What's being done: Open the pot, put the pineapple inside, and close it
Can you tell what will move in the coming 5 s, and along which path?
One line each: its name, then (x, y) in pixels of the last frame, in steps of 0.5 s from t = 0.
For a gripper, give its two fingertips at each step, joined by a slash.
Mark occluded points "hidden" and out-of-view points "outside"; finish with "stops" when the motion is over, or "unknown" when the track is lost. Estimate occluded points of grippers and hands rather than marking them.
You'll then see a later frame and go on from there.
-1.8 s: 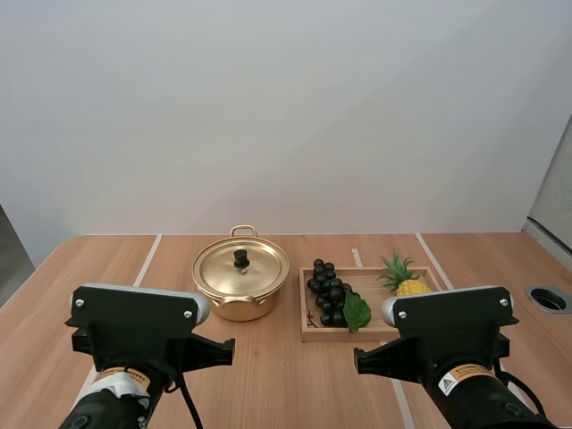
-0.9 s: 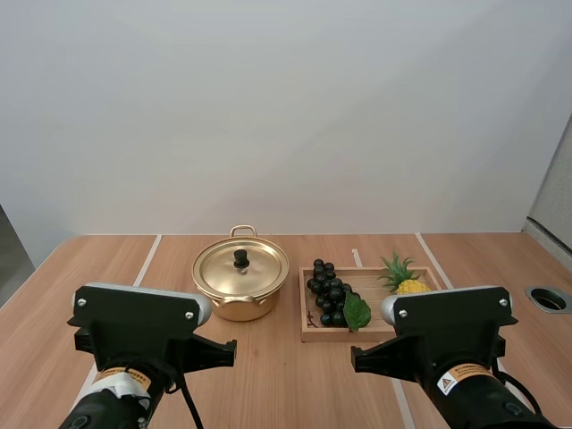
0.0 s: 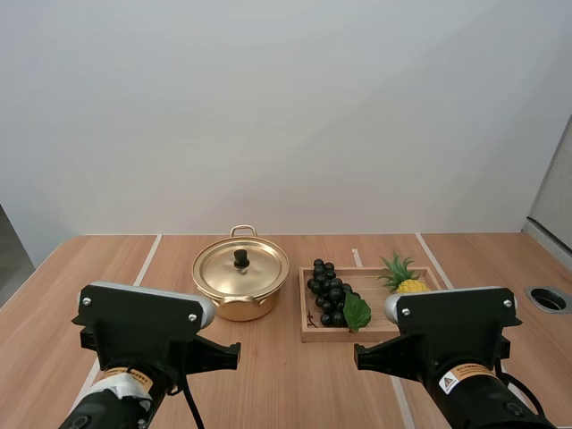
robot's left gripper: (189, 306)/(189, 306) (187, 300)/(187, 300) (143, 205)/(143, 205) (123, 181)/(123, 181) (78, 13)/(78, 13) (139, 8)/(139, 8) (196, 126)/(196, 126) (216, 185)/(216, 185) (220, 220)/(220, 220) (231, 224)/(231, 224) (237, 238)/(247, 241)
robot's right gripper: (405, 319)/(405, 319) (406, 308)/(406, 308) (518, 157)/(518, 157) (513, 149)/(513, 149) (494, 55)/(494, 55) (490, 91)/(490, 91) (456, 170)/(456, 170) (442, 208)/(442, 208) (442, 209)/(442, 209) (441, 209)/(441, 209) (437, 221)/(437, 221)

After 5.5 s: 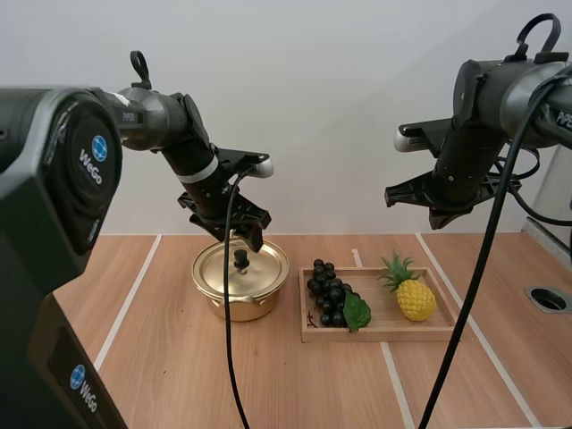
gold pot lid with black knob: (240, 266) (240, 266) (240, 266) (240, 266) (240, 255) (235, 194) (228, 142) (225, 129) stops
robot's left gripper: (228, 238)/(261, 249) (228, 247)/(259, 258) (229, 253)/(259, 265) (237, 260)/(249, 265) (238, 257)/(249, 261) (232, 183)/(245, 189) (219, 121)/(235, 130) stops
robot's right gripper: (435, 222)/(435, 222) (435, 219)/(435, 219) (433, 218)/(433, 218) (433, 218)/(433, 218) (433, 219)/(433, 219) (427, 259)/(427, 259) (399, 275)/(438, 273) (394, 290)/(434, 287) (392, 304)/(431, 300) (392, 302)/(431, 298) (392, 311)/(431, 307)

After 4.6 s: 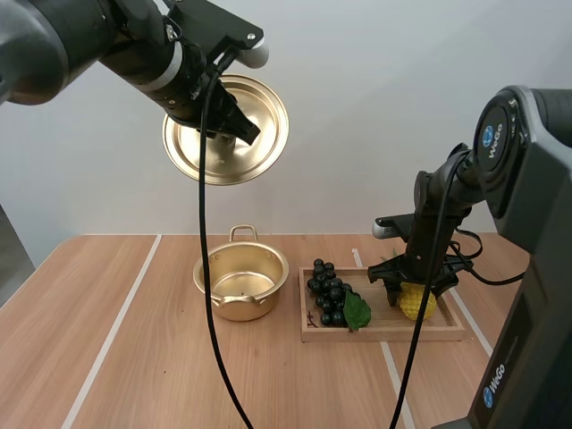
gold pot lid with black knob: (225, 130) (225, 130) (223, 114) hidden hidden hidden hidden hidden hidden hidden hidden
yellow toy pineapple: (411, 291) (411, 292) (414, 282) (413, 217) (338, 154) (265, 201) (251, 237) (250, 264) (251, 273) (251, 275) (249, 281)
robot's left gripper: (219, 119)/(234, 129) (219, 120)/(234, 129) (218, 115)/(233, 125) outside outside outside outside outside outside outside outside
robot's right gripper: (392, 302)/(431, 298) (393, 311)/(429, 307) (395, 307)/(428, 303) (401, 228)/(435, 222) (312, 157)/(345, 147) (254, 227)/(281, 212) (240, 263)/(266, 249) (240, 293)/(266, 277) (240, 298)/(266, 283) (240, 298)/(266, 282) (235, 295)/(265, 276)

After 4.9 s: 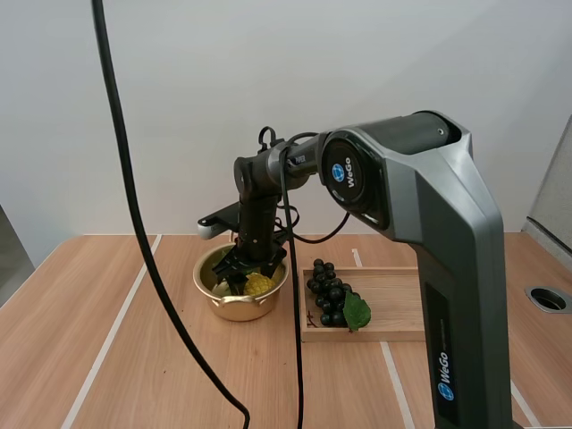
gold pot lid with black knob: hidden hidden hidden (181, 2) (213, 101) (230, 184) (234, 240) (238, 254) (242, 260) (242, 265) (241, 266)
robot's left gripper: outside outside outside outside (207, 80)/(224, 88) (227, 181)/(240, 186) (229, 236)/(242, 241) (233, 248)/(245, 252) (239, 253)/(251, 257) (239, 259)/(251, 263) (238, 262)/(250, 266)
robot's right gripper: (236, 296)/(265, 277) (232, 275)/(262, 256) (230, 216)/(263, 196) (332, 122)/(352, 113) (400, 119)/(400, 119) (406, 187)/(406, 186) (419, 217)/(419, 217) stops

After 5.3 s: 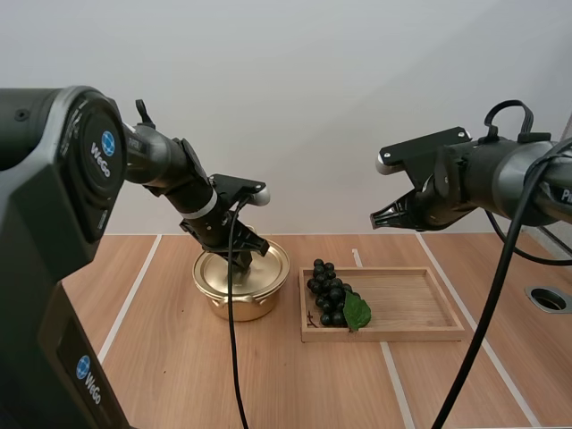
robot's left gripper: (238, 262)/(250, 266) (229, 243)/(260, 254) (223, 137)/(251, 150) (211, 107)/(211, 107) (204, 183)/(205, 183) (170, 187)/(170, 187) (159, 243)/(159, 243) (168, 252)/(168, 252) (182, 279)/(182, 279) (197, 299)/(197, 299) (196, 306)/(196, 306)
robot's right gripper: (419, 216)/(419, 216) (419, 216)/(419, 216) (419, 216)/(419, 216) (418, 199)/(418, 199) (436, 175)/(437, 175) (446, 216)/(446, 216) (416, 196)/(416, 196) (426, 201)/(427, 201) (417, 261)/(417, 261) (423, 224)/(423, 224) (413, 267)/(413, 267)

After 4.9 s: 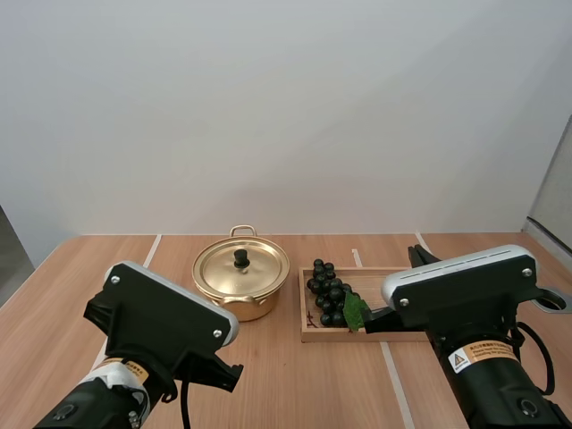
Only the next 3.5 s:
robot's left gripper: (196, 306)/(196, 306) (203, 312)/(203, 312) (204, 311)/(204, 311) (203, 310)/(203, 310) (202, 308)/(202, 308) (170, 309)/(170, 309) (155, 308)/(155, 308) (155, 308)/(155, 308)
robot's right gripper: (417, 254)/(417, 254) (399, 318)/(400, 318) stops

